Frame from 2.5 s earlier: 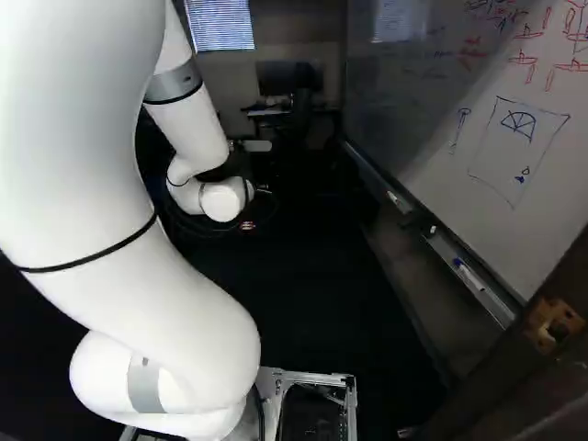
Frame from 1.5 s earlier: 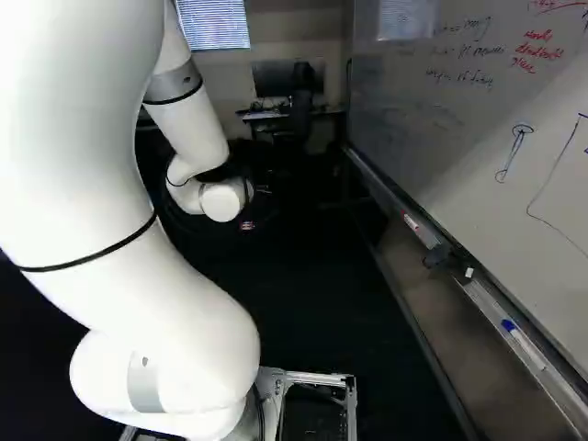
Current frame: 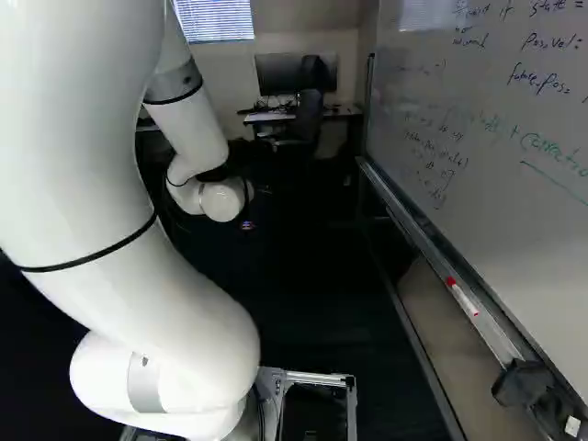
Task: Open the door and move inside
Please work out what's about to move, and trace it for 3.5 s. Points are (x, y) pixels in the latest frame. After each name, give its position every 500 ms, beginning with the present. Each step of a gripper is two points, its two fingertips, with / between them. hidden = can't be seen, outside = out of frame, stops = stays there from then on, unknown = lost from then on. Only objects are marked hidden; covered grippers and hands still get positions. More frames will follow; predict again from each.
robot gripper: (229, 145)/(244, 145) (229, 145)/(244, 145) (229, 145)/(244, 145) (229, 145)/(244, 145) (230, 146)/(245, 146) (231, 153)/(247, 153) (232, 165)/(248, 165) (232, 176)/(249, 176)

